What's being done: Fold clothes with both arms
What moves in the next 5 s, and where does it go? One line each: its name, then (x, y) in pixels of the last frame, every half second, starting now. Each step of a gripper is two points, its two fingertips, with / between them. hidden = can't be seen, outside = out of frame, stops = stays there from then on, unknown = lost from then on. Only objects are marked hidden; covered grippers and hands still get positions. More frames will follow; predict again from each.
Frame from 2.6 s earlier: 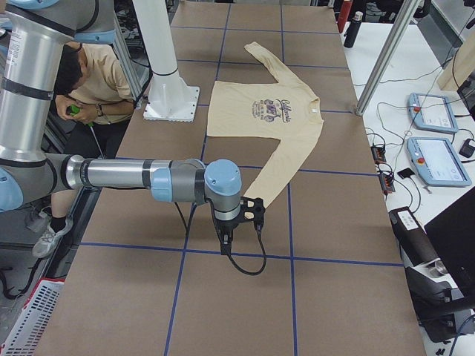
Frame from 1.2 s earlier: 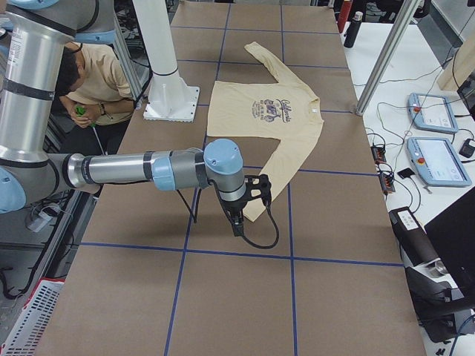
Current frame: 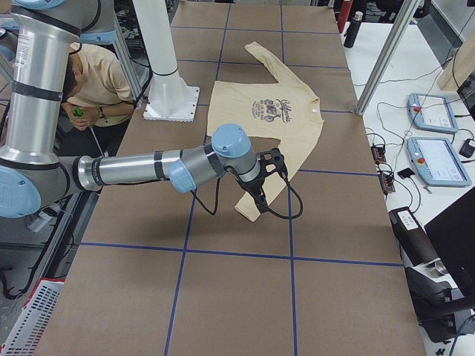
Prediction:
robot's right gripper: (258, 185)/(266, 208) (258, 176)/(261, 198) (256, 191)/(258, 211) (253, 204)/(254, 219) (252, 209)/(254, 221) (253, 211)/(254, 222) (252, 213)/(254, 222) (253, 214)/(254, 219) (255, 209)/(255, 210) (263, 186)/(263, 187) (281, 144)/(281, 145)

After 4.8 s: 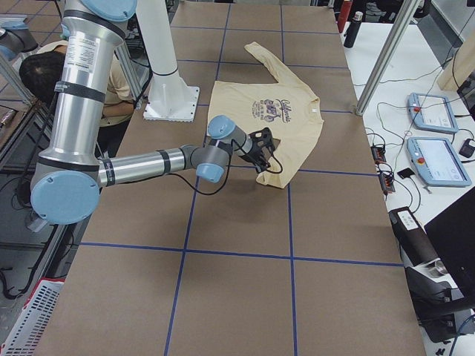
pale yellow long-sleeved shirt: (272, 117) (271, 112) (269, 107) (268, 106) stops
robot's left gripper: outside outside outside outside outside outside outside outside (273, 12)/(268, 18) (265, 30)/(261, 36) (261, 37)/(258, 42)
robot's right gripper: (269, 167)/(269, 167) (293, 119)/(293, 119) (304, 82)/(304, 82) (302, 71)/(302, 72) (295, 69)/(295, 69) (292, 57)/(290, 63) (295, 52)/(292, 62) (297, 69)/(297, 80) (288, 103)/(293, 116) (276, 143)/(284, 159) (268, 160)/(276, 178)

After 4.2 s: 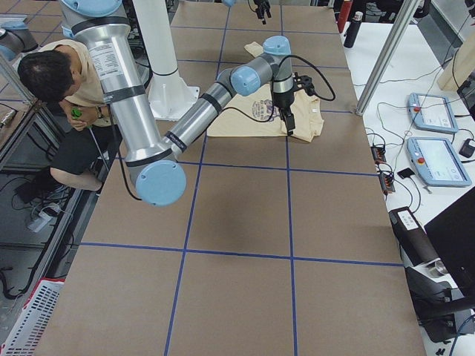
robot's left gripper: (269, 20)/(265, 26) (263, 34)/(259, 40) (259, 39)/(256, 44) (257, 42)/(255, 46) (255, 45)/(253, 48) (254, 47)/(254, 47) (256, 43)/(255, 43) (263, 39)/(262, 39) (277, 42)/(277, 43) (289, 49)/(289, 49) (295, 72)/(295, 72)
robot's right gripper: (284, 120)/(290, 134) (271, 155)/(279, 173) (268, 160)/(276, 179) stops

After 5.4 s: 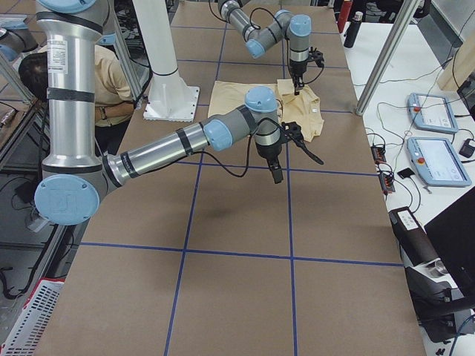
robot's left gripper: (296, 95)/(296, 95) (292, 104)/(296, 109) (290, 96)/(293, 106) (277, 77)/(275, 85) (260, 56)/(256, 64) (239, 65)/(236, 72) (222, 75)/(220, 80) (216, 82)/(214, 86) (216, 84)/(215, 87) (217, 83)/(217, 84) (218, 82)/(218, 82)
robot's right gripper: (270, 163)/(278, 182) (270, 163)/(278, 181) (272, 152)/(278, 171) (259, 123)/(260, 141) (234, 115)/(233, 130) (223, 116)/(221, 130) stops

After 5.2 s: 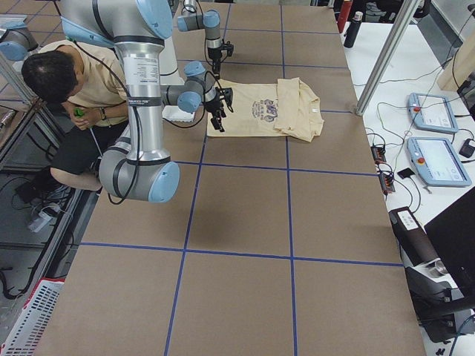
pale yellow long-sleeved shirt: (266, 110) (266, 110) (266, 110) (266, 110) (266, 110) (266, 110) (266, 110) (262, 109) (254, 106) (247, 104) (250, 106)
robot's left gripper: (218, 81)/(218, 81) (218, 80)/(218, 80) (218, 80)/(218, 80) (218, 80)/(218, 80) (218, 79)/(218, 79) (218, 79)/(218, 79) (218, 78)/(218, 78) (217, 77)/(217, 77) (210, 59)/(210, 60) (202, 50)/(202, 50) (214, 62)/(214, 62)
robot's right gripper: (224, 119)/(223, 132) (219, 122)/(218, 133) (215, 128)/(213, 134) (212, 132)/(212, 138) (211, 132)/(210, 137) (210, 133)/(209, 138) (210, 134)/(210, 136) (211, 129)/(211, 129) (205, 105)/(205, 105) (190, 95)/(189, 95) (208, 102)/(208, 102)

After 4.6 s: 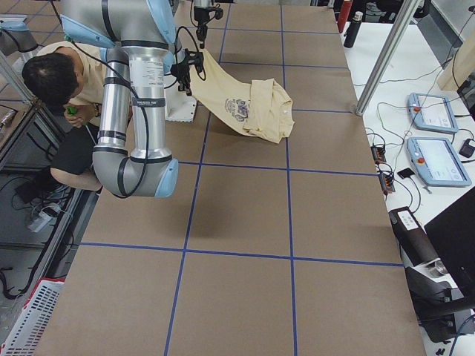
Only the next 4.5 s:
pale yellow long-sleeved shirt: (245, 103) (252, 107) (257, 109) (259, 110) (261, 111) stops
robot's left gripper: (202, 50)/(202, 50) (221, 65)/(221, 65) (245, 59)/(245, 59) (258, 59)/(258, 60) (269, 66)/(269, 66) (278, 77)/(278, 77) (283, 80)/(283, 80) (285, 78)/(285, 78) (284, 73)/(284, 79) (262, 71)/(260, 77)
robot's right gripper: (190, 95)/(190, 96) (215, 102)/(215, 102) (244, 104)/(244, 104) (261, 109)/(261, 109) (272, 114)/(272, 114) (280, 127)/(280, 127) (286, 131)/(286, 131) (288, 132)/(288, 132) (289, 127)/(289, 134) (288, 121)/(288, 133)

